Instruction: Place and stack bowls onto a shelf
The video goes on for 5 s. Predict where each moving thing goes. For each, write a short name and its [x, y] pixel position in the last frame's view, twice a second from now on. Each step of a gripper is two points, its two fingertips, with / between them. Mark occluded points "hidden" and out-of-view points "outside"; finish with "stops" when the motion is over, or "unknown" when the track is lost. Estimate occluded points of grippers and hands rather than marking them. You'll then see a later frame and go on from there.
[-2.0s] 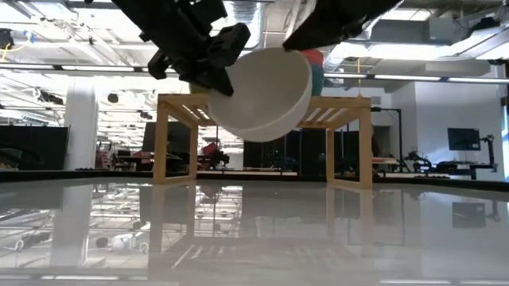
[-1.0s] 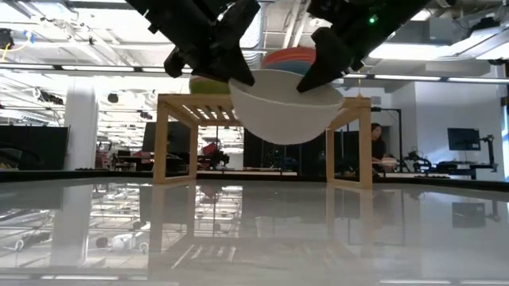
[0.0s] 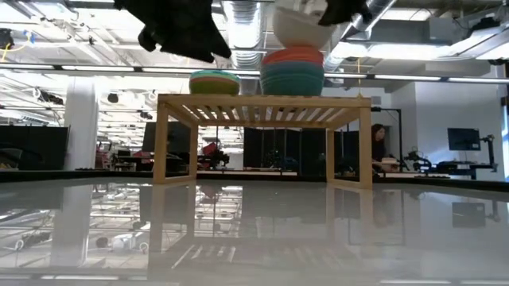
white bowl: [305, 27] [294, 64] [293, 67] [293, 65] [293, 60] stops
robot's left gripper: [216, 56]/[231, 53] [217, 60]/[232, 58] [217, 60]/[232, 58] [219, 65]/[234, 63] [215, 71]/[229, 69] [209, 61]/[222, 62] [240, 45]/[244, 39] [182, 14]/[182, 14] [137, 33]/[137, 33] [126, 49]/[126, 49] [126, 53]/[126, 53]
robot's right gripper: [317, 34]/[317, 34] [303, 74]/[305, 75] [304, 49]/[311, 56] [270, 44]/[273, 47] [270, 69]/[273, 72] [295, 32]/[296, 35] [327, 11]/[327, 12] [361, 19]/[361, 19] [388, 32]/[388, 32] [402, 57]/[402, 57] [407, 59]/[407, 59]

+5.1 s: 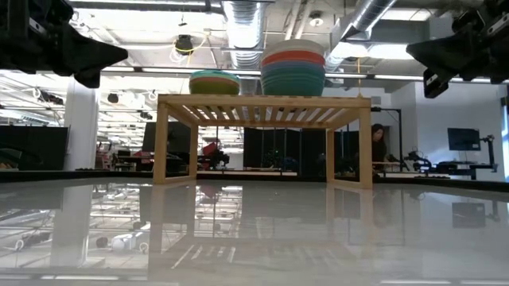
robot's left gripper: [126, 54]/[126, 54] [125, 69]/[125, 69] [125, 71]/[125, 71] [131, 86]/[131, 86] stops
robot's right gripper: [406, 61]/[406, 61] [403, 79]/[402, 81] [403, 84]/[401, 86] [401, 87]/[400, 88] [403, 89]/[399, 93] [395, 91]/[392, 95] stops

